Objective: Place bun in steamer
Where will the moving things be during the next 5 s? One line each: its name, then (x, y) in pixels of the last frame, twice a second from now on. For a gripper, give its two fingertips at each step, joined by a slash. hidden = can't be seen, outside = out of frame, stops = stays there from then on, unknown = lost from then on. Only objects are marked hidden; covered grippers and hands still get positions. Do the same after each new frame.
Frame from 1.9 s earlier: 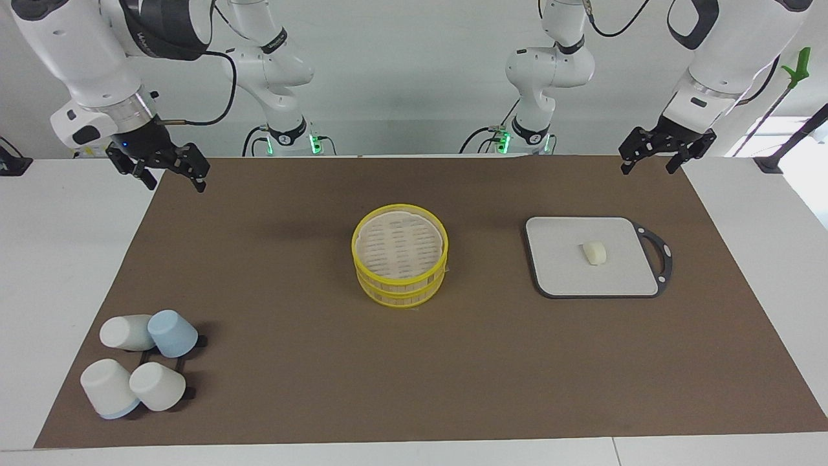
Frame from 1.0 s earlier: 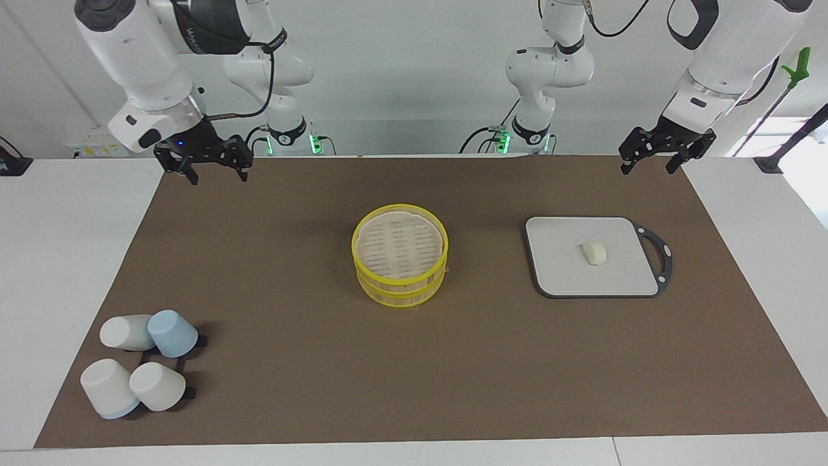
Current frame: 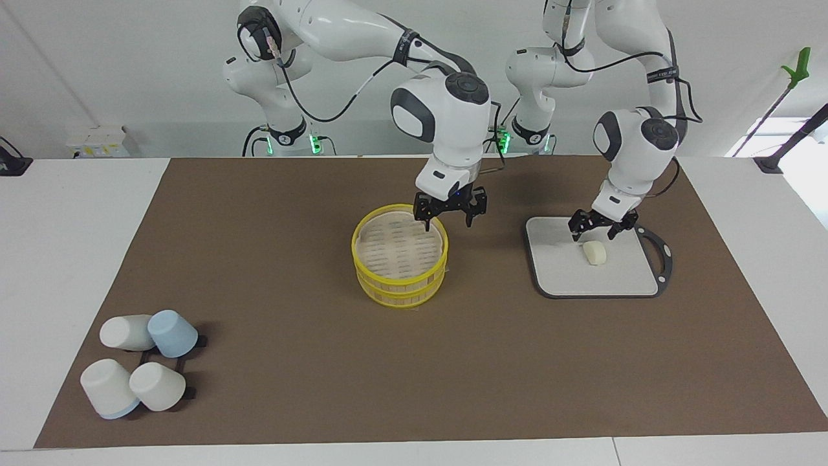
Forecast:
yellow-rimmed steamer lid: (400, 247) (400, 247) (400, 247) (400, 247) (399, 247) (338, 254) (242, 284) (237, 287) (246, 286) (305, 275) (386, 250)
small white bun: (594, 252) (594, 252) (594, 254) (596, 256) (596, 246) (566, 235) (485, 238) (415, 245) (410, 251) (409, 252) hidden
robot's left gripper: (576, 241)/(609, 239) (576, 251)/(607, 247) (582, 252)/(600, 250) (587, 254)/(598, 253) (588, 244)/(599, 242) (566, 231)/(578, 228) (459, 239)/(471, 236) (405, 248)/(416, 247) (394, 251)/(423, 249) (470, 236)/(505, 227) (586, 209)/(622, 201)
robot's right gripper: (429, 232)/(467, 228) (432, 238)/(467, 234) (436, 239)/(456, 237) (438, 241)/(453, 239) (442, 241)/(445, 241) (390, 245)/(393, 244) (287, 267)/(291, 266) (289, 266)/(293, 265) (294, 265)/(298, 264) (348, 258)/(351, 257) (439, 235)/(443, 235)

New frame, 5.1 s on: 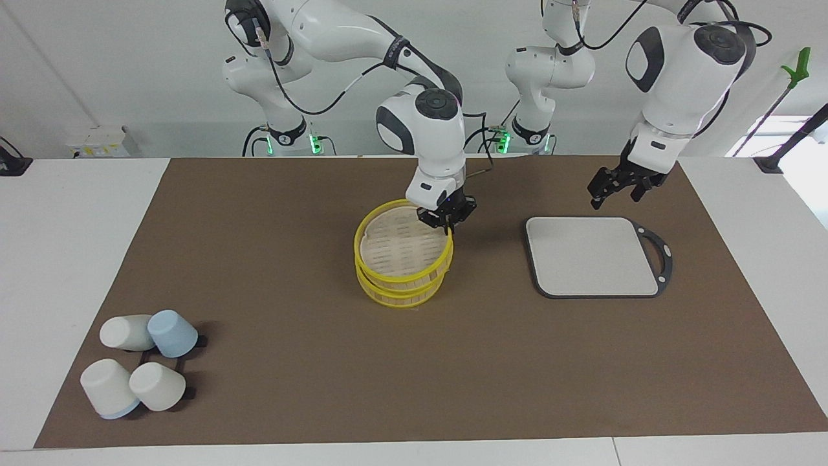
robot's left gripper: (598, 206)/(634, 199) (612, 201)/(650, 194) (615, 195)/(653, 188) stops
robot's right gripper: (447, 235)/(450, 234) (445, 238)/(449, 237) (441, 239)/(444, 238) (441, 240)/(444, 239) (439, 243)/(447, 240) (409, 251)/(446, 244) (307, 212)/(350, 215) (264, 184)/(308, 187) (244, 182)/(289, 183) (237, 176)/(281, 177) (215, 179)/(259, 180)

